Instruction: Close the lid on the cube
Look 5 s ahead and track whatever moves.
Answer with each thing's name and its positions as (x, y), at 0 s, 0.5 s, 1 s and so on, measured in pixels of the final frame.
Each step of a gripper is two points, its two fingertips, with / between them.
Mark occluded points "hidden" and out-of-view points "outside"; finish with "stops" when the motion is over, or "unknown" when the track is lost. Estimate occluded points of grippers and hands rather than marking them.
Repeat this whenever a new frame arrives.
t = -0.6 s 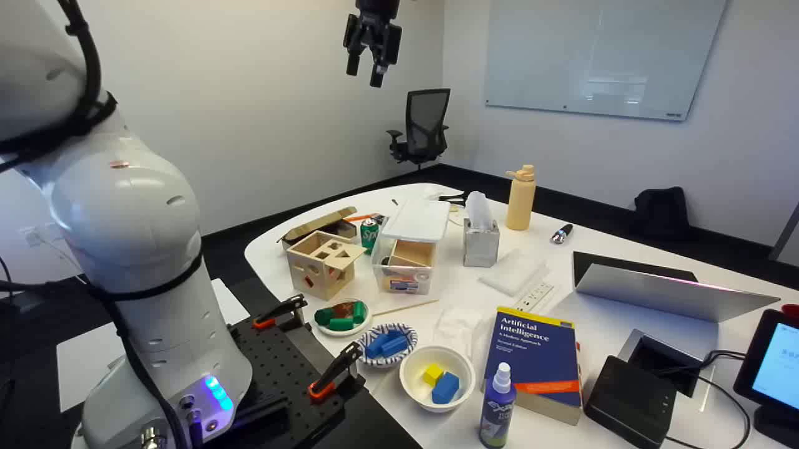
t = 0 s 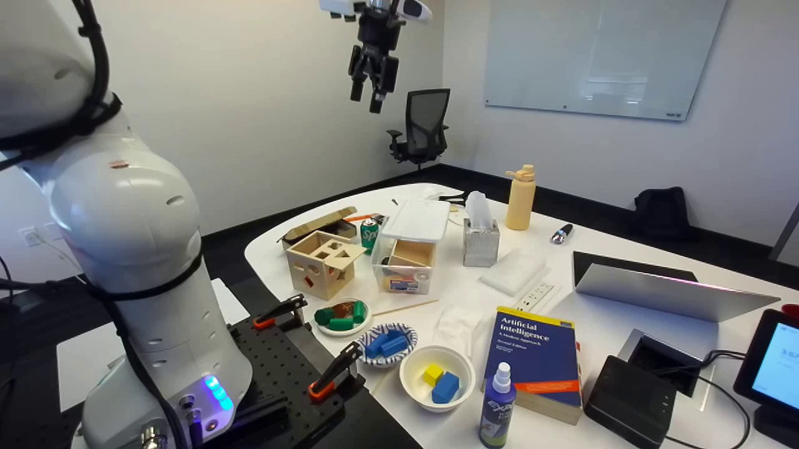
wooden lid with shape cutouts: (336, 253) (336, 253) (336, 253) (336, 253) (336, 253) (336, 253) (336, 252) (338, 250) (335, 250) (325, 247) (317, 246)
gripper: (375, 114)/(357, 103) (378, 186)/(369, 172) (365, 227)/(361, 212) (362, 252)/(362, 234) (358, 268)/(361, 249) (358, 277)/(362, 257) (359, 278)/(361, 259) (362, 276)/(364, 256) (358, 277)/(360, 258) (353, 274)/(354, 255) (348, 273)/(348, 255)

